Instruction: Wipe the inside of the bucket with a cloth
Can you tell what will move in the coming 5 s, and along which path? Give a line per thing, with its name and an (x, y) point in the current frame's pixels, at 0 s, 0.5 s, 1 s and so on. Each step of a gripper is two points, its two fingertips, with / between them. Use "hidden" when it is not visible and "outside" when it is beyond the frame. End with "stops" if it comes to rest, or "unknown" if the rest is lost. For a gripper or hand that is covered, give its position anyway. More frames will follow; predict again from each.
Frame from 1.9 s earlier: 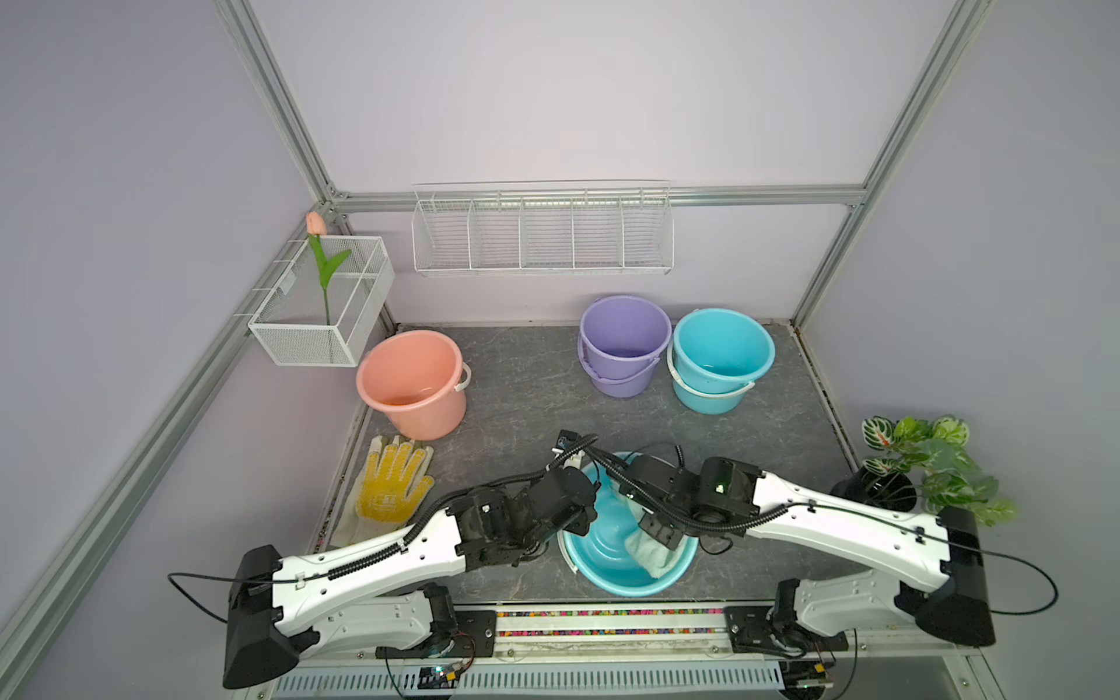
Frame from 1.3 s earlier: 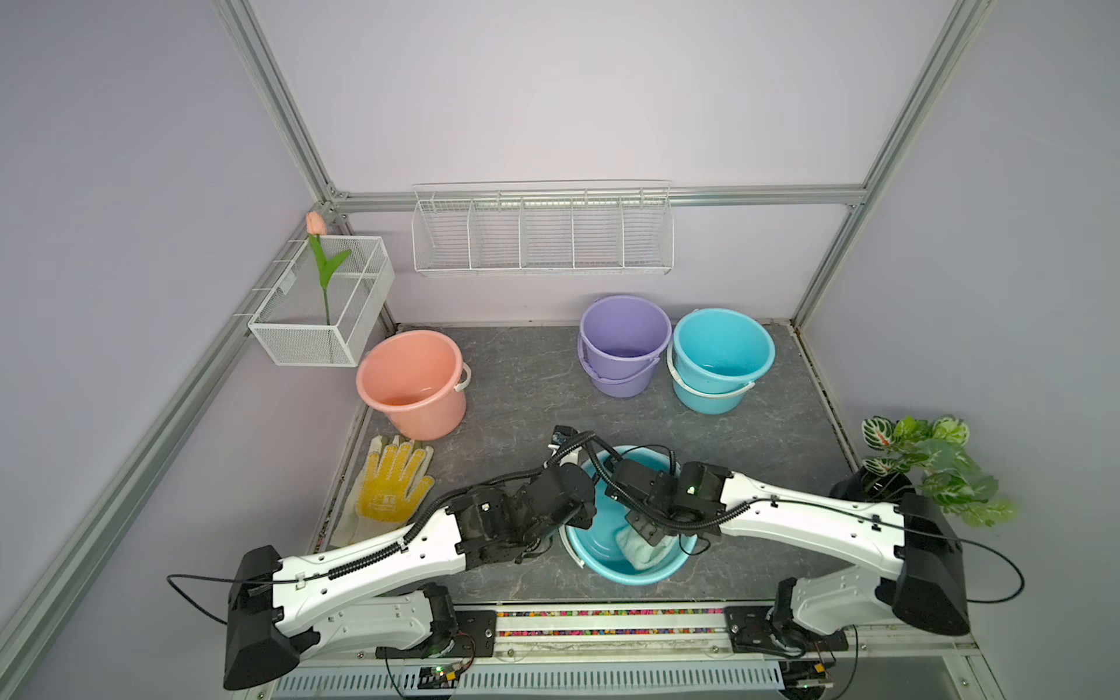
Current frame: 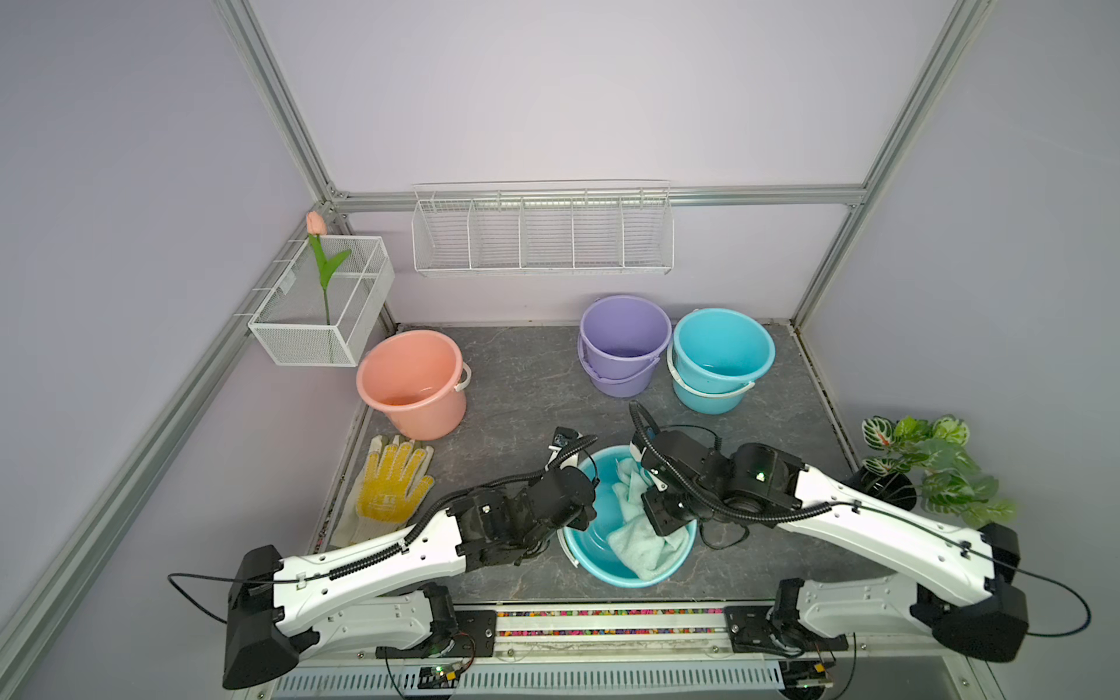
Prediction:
mint green cloth: (642, 527) (636, 552) (617, 546) (615, 543) (618, 548) (608, 548) (602, 541) (607, 537) (605, 534) (604, 530) (606, 522)
robot's right gripper: (646, 506)/(649, 504) (636, 539)/(639, 538) (622, 555)/(625, 554) (619, 541)/(621, 540) (627, 538)/(630, 537) (611, 537)/(613, 537) (588, 529)/(590, 529) (588, 533)/(590, 534) (591, 531)/(593, 531) (585, 513)/(587, 514) (594, 492)/(596, 494)

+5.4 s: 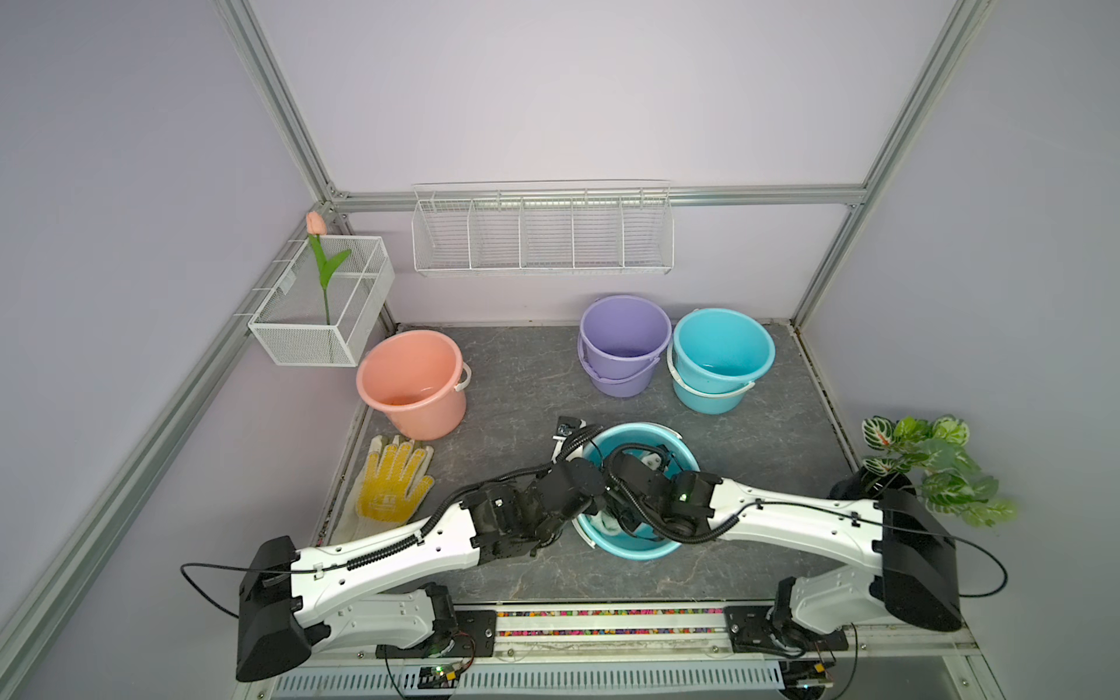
blue plastic bucket: (637, 492) (632, 486) (649, 481) (643, 499) (643, 516) (646, 529) (645, 536) (639, 536) (641, 525) stops
mint green cloth: (611, 513) (611, 506) (621, 492) (629, 482) (638, 483) (636, 495) (619, 524) (613, 532) (623, 503) (647, 497) (653, 565)
robot's left gripper: (586, 466)/(592, 467) (577, 469)/(583, 470) (593, 460)/(599, 461) (591, 469)/(596, 470) (594, 475)/(599, 477) (603, 486)/(608, 489) (605, 489)/(610, 492) (599, 490)/(604, 493) (598, 482)/(603, 485) stops
robot's right gripper: (600, 486)/(602, 488) (592, 479)/(594, 482) (614, 479)/(616, 481) (621, 466)/(623, 465) (644, 484)/(644, 481) (630, 484)/(628, 483) (615, 504)/(612, 504) (603, 506)/(600, 505) (612, 482)/(610, 481) (661, 481)/(658, 480) (664, 555)/(662, 554)

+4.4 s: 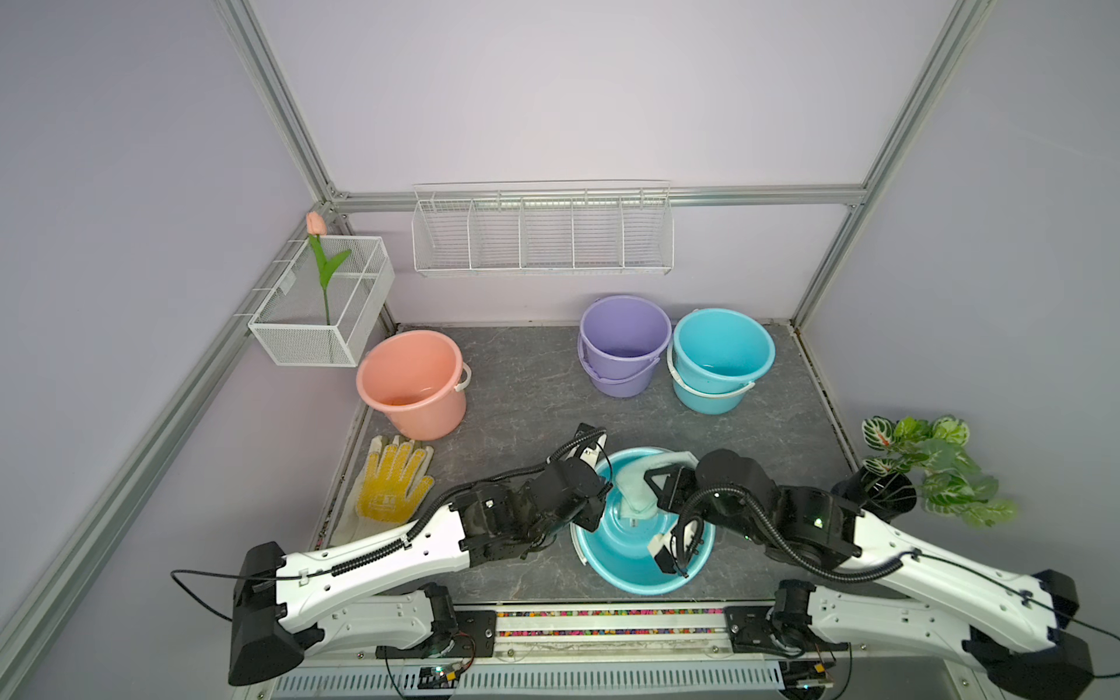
mint green cloth: (646, 483) (652, 552) (604, 554) (600, 518) (629, 491) (625, 522) (616, 561) (596, 541) (618, 495) (648, 501) (678, 543)
robot's right gripper: (649, 474)/(647, 474) (672, 542)/(669, 541) (602, 561)/(600, 558) (589, 506)/(588, 503) (637, 477)/(636, 475) (675, 529)/(673, 526) (638, 570)/(637, 566) (595, 527)/(595, 523) (611, 475)/(611, 471) (664, 482)/(663, 479) (683, 538)/(682, 535)

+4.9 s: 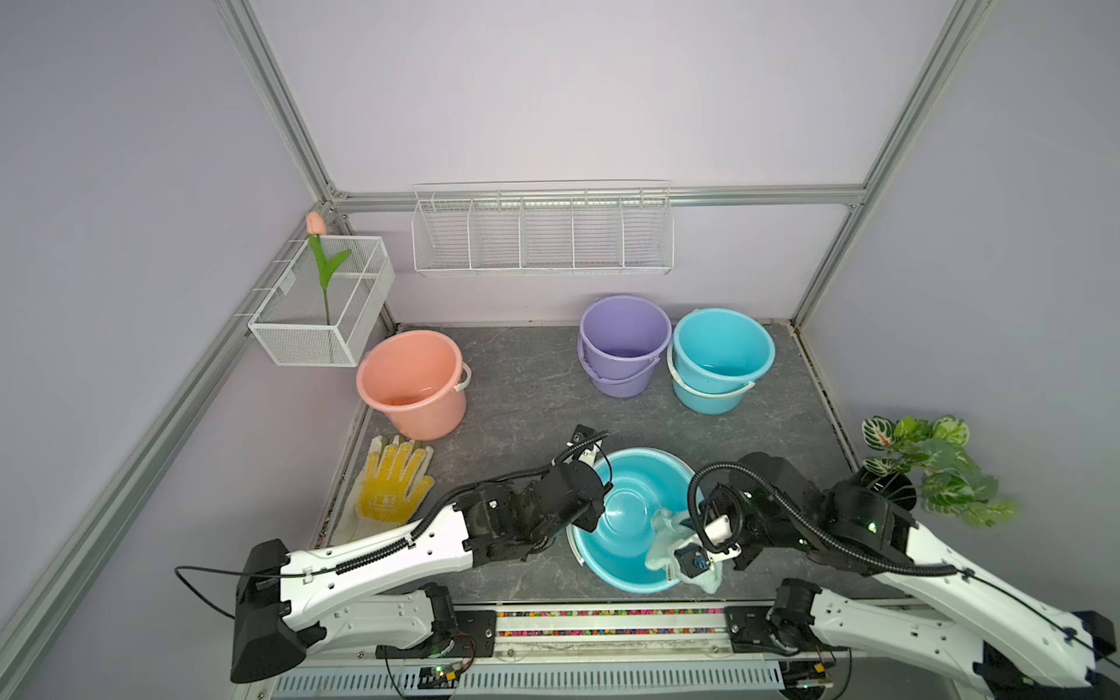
blue plastic bucket: (639, 520) (622, 496) (605, 473) (588, 450) (547, 397) (533, 356) (530, 346) stops
mint green cloth: (679, 549) (673, 517) (666, 485) (660, 453) (702, 442) (706, 447) (708, 449) (710, 451) (712, 452) (715, 443) (719, 434)
robot's left gripper: (592, 479)/(597, 481) (591, 479)/(596, 481) (592, 474)/(597, 476) (540, 439)/(545, 438) (486, 412)/(490, 409) (482, 370)/(485, 367) (497, 357)/(499, 353) (487, 359)/(494, 351) (476, 352)/(491, 333) (469, 328)/(488, 307) (513, 330)/(535, 310)
robot's right gripper: (685, 526)/(684, 523) (647, 559)/(646, 555) (598, 520)/(598, 516) (670, 437)/(673, 435) (721, 428)/(724, 426) (723, 431)/(726, 429) (723, 432)/(726, 430) (725, 435)/(728, 433) (728, 433)/(731, 431) (734, 421)/(738, 419) (737, 417)/(741, 415)

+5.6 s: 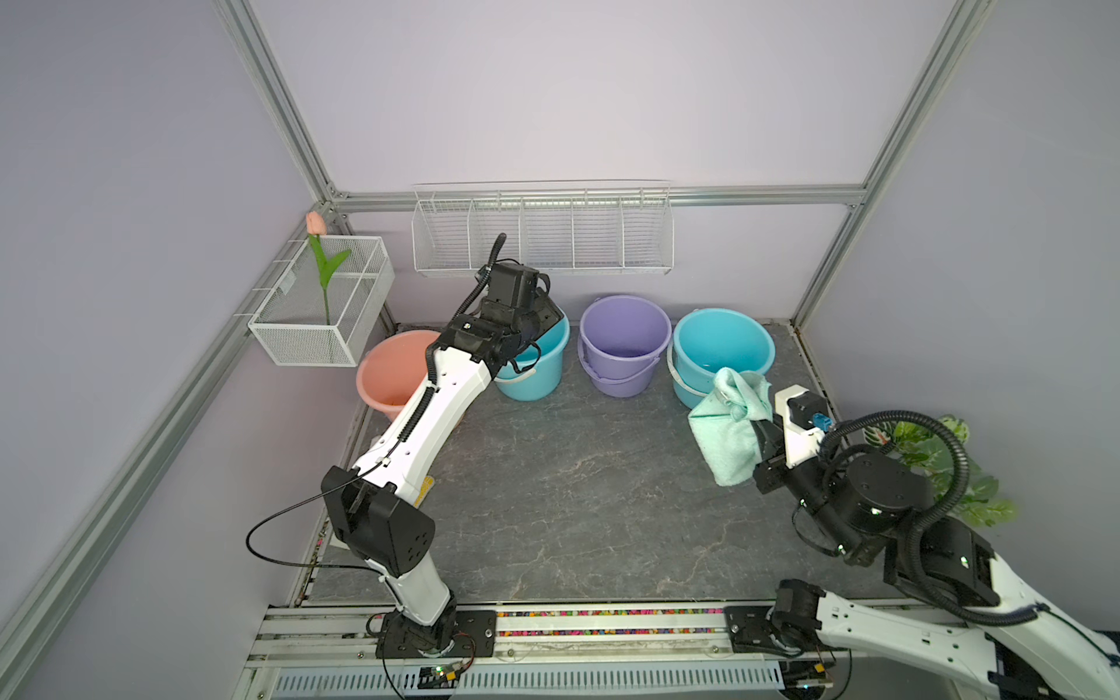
purple plastic bucket: (623, 345) (623, 345) (623, 345) (622, 345) (620, 348) (618, 366) (617, 409) (614, 456) (613, 461) (613, 463) (614, 470)
mint green cloth: (730, 423) (731, 404) (745, 395) (739, 391) (734, 389) (726, 393) (701, 407) (679, 418) (665, 426) (653, 435) (628, 459)
robot's left gripper: (530, 326)/(554, 305) (545, 333)/(567, 311) (565, 346)/(586, 323) (583, 358)/(601, 341) (585, 360)/(593, 352) (582, 366)/(585, 364) (578, 406)/(581, 404) (563, 450)/(569, 448) stops
robot's right gripper: (749, 410)/(753, 408) (750, 390)/(753, 389) (769, 380)/(773, 379) (753, 374)/(757, 373) (753, 374)/(757, 372) (746, 377)/(750, 375) (716, 388)/(719, 386) (689, 398)/(692, 396) (675, 406)/(678, 404) (661, 413)/(664, 411) (634, 430)/(636, 427)

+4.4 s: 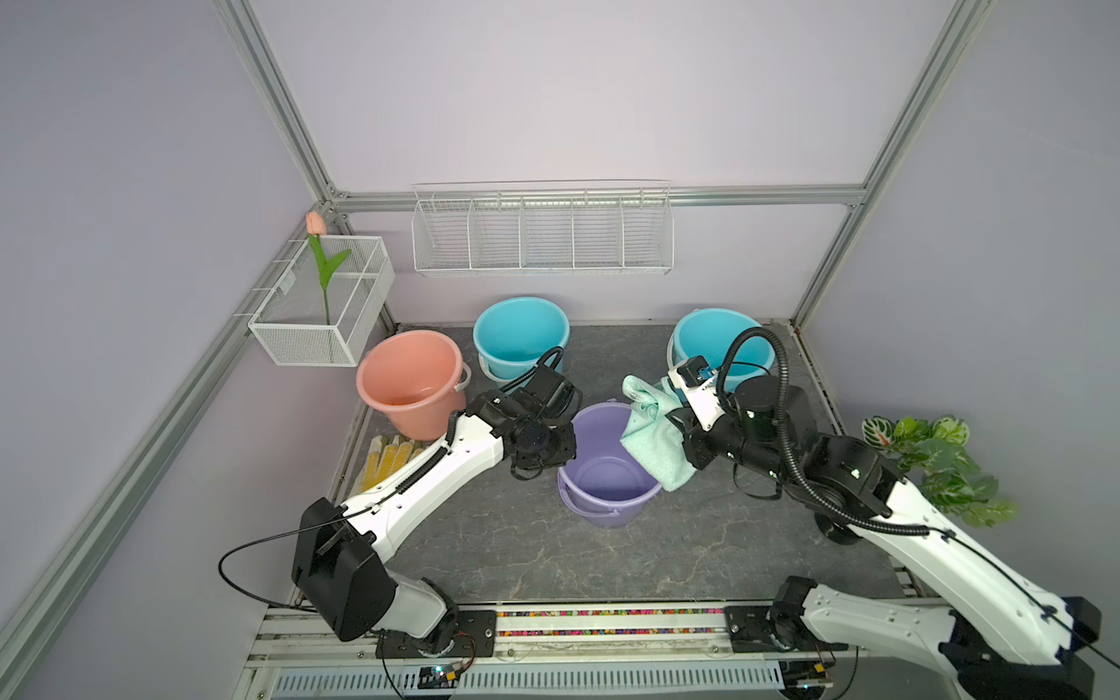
purple plastic bucket: (613, 462) (613, 469) (615, 476) (619, 488) (619, 492) (618, 494) (621, 507) (621, 517) (614, 511) stops
mint green cloth: (658, 430) (633, 454) (610, 476) (599, 495) (601, 498) (607, 497) (613, 520) (614, 536) (597, 520) (595, 502) (604, 516)
robot's left gripper: (563, 458)/(566, 458) (559, 451)/(563, 451) (566, 465)/(570, 466) (568, 471)/(571, 472) (567, 476)/(571, 477) (566, 474)/(570, 475) (574, 481)/(577, 482) stops
robot's right gripper: (665, 411)/(668, 409) (639, 427)/(641, 424) (607, 464)/(607, 460) (597, 486)/(596, 483) (582, 470)/(581, 467) (604, 461)/(603, 459) (625, 502)/(623, 499) (610, 536)/(608, 533) (578, 494)/(577, 491) (596, 468)/(595, 466) (630, 493)/(628, 491)

